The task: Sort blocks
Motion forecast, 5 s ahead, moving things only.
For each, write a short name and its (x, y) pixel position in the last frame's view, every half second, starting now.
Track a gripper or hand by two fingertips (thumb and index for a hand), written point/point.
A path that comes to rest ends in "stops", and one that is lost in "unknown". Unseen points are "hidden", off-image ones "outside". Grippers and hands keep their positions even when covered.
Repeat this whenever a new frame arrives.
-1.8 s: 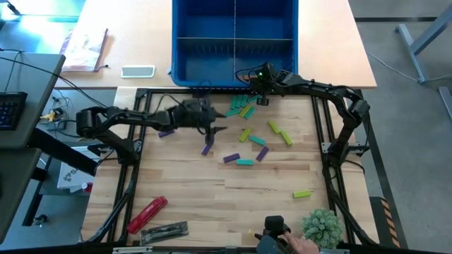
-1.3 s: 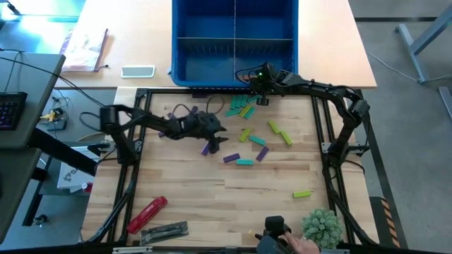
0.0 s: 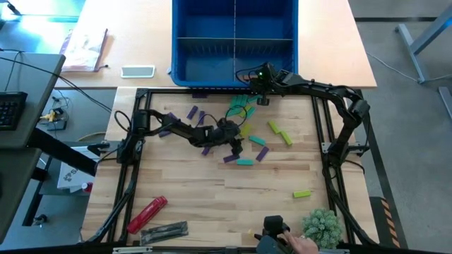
yellow-green block: (245, 131) (245, 127) (244, 127) (244, 128) (244, 128) (227, 89) (212, 65) hidden hidden hidden hidden
hand on the left: outside outside outside outside outside outside (185, 238)/(172, 223) (180, 237)/(166, 222) (184, 251)/(173, 243) (186, 249)/(178, 236) (182, 242)/(177, 227)
robot's left gripper: (240, 130)/(244, 138) (240, 126)/(244, 133) (241, 123)/(247, 131) (240, 134)/(241, 137) (243, 132)/(243, 134) (224, 89)/(225, 92) (207, 63)/(209, 65) (200, 59)/(207, 65) (213, 81)/(214, 91) stops

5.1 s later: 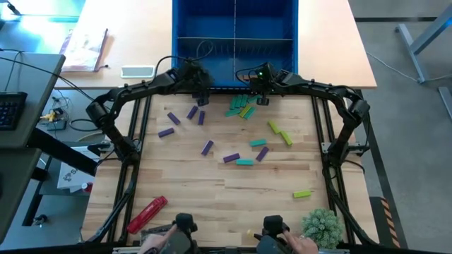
hand on the left: (182, 241)/(176, 225) (171, 238)/(161, 224) stops
robot's left gripper: (212, 80)/(214, 90) (198, 79)/(200, 86) (198, 83)/(198, 85) stops
robot's right gripper: (255, 88)/(256, 85) (255, 88)/(256, 85) (255, 86)/(256, 80) (263, 105)/(267, 96) (266, 139)/(273, 133) (266, 127)/(274, 124) (266, 122)/(274, 119) (268, 129)/(276, 127) stops

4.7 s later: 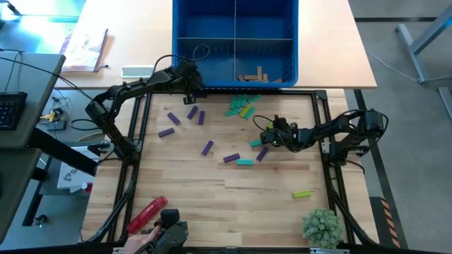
robot's right gripper: (268, 130)/(276, 127) (265, 131)/(273, 128) (266, 129)/(274, 126) (268, 132)/(276, 130) (272, 129)/(278, 127) (274, 129)/(275, 128) (276, 129)/(276, 128) (266, 125)/(273, 124) (264, 124)/(273, 124) (262, 132)/(270, 131) (262, 130)/(266, 129)

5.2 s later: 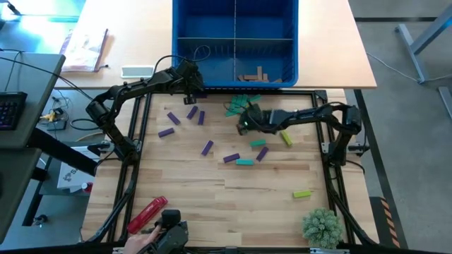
yellow-green block: hidden (227, 67) (220, 71) (213, 76) stops
yellow-green block: (286, 138) (286, 138) (286, 138) (286, 138) hidden hidden hidden hidden hidden (221, 68) hidden
robot's right gripper: (248, 121)/(252, 119) (225, 70)/(228, 67) (217, 68)/(222, 64) (237, 83)/(241, 73) (263, 116)/(270, 109) (273, 134)/(281, 131) (276, 136)/(284, 134) (273, 134)/(276, 133) (241, 96)/(244, 93) (214, 62)/(217, 59) (213, 60)/(220, 53)

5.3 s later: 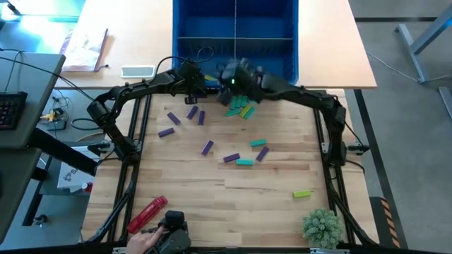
yellow-green block: (245, 111) hidden (245, 111) (245, 111) (245, 111) (245, 111) (245, 111) hidden hidden (257, 138) (258, 136)
teal block: (249, 113) hidden (249, 113) (249, 113) (249, 113) (249, 113) (249, 113) hidden hidden (274, 138) (274, 138)
robot's right gripper: (221, 82)/(228, 73) (231, 130)/(239, 122) (238, 140)/(247, 136) (235, 137)/(245, 134) (228, 133)/(238, 129) (226, 140)/(234, 136) (231, 110)/(239, 105) (243, 116)/(251, 113) (257, 128)/(266, 124) (256, 137)/(259, 128) (263, 140)/(262, 132)

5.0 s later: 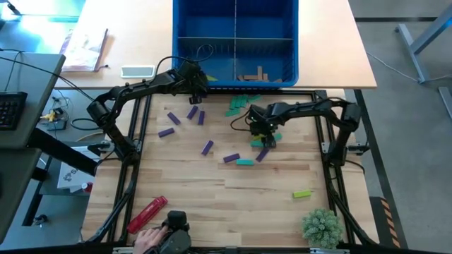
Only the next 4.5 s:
yellow-green block: (258, 136) (257, 135) hidden (219, 87) (218, 84) stops
robot's right gripper: (263, 140)/(262, 132) (262, 140)/(262, 135) (249, 131)/(250, 128) (218, 91)/(221, 88) (216, 71)/(219, 69) (217, 71)/(222, 68) (227, 78)/(233, 73) (252, 116)/(258, 113) (258, 146)/(264, 144) (263, 164)/(269, 162)

